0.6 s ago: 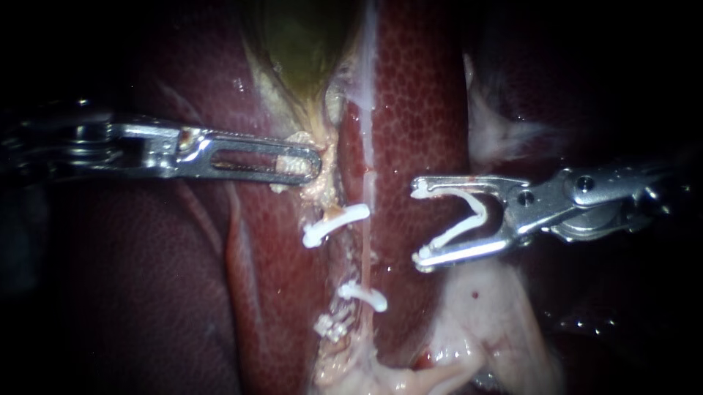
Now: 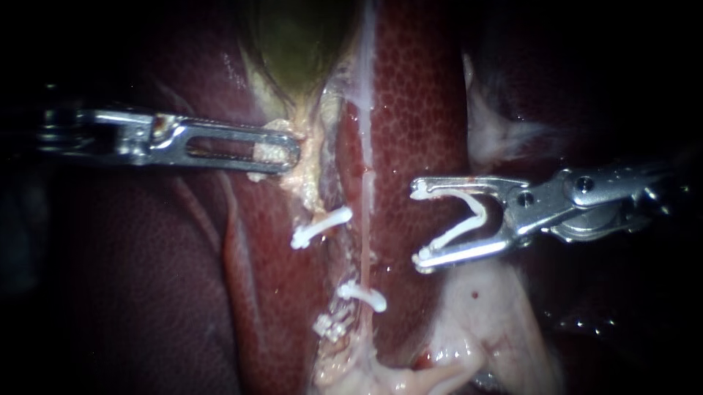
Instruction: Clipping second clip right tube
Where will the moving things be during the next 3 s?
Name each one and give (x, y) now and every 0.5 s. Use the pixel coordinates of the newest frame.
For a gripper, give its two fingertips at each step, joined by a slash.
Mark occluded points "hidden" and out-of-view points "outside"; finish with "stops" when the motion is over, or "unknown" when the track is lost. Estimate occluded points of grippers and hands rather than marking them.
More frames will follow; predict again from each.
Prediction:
white surgical clip: (451, 221) (449, 222) (442, 227) (418, 250) (387, 266) (368, 274) (357, 289)
gallbladder neck with clipped duct: (301, 165) (275, 151) (255, 140) stops
left gripper: (299, 147)/(297, 158) (263, 123)/(261, 134) (235, 103)/(232, 114) stops
right gripper: (413, 184)/(416, 268) (411, 186)/(414, 269) (406, 193)/(408, 274) (384, 222)/(386, 293) (359, 242)/(359, 304) (336, 252)/(344, 307) (327, 269)/(332, 317)

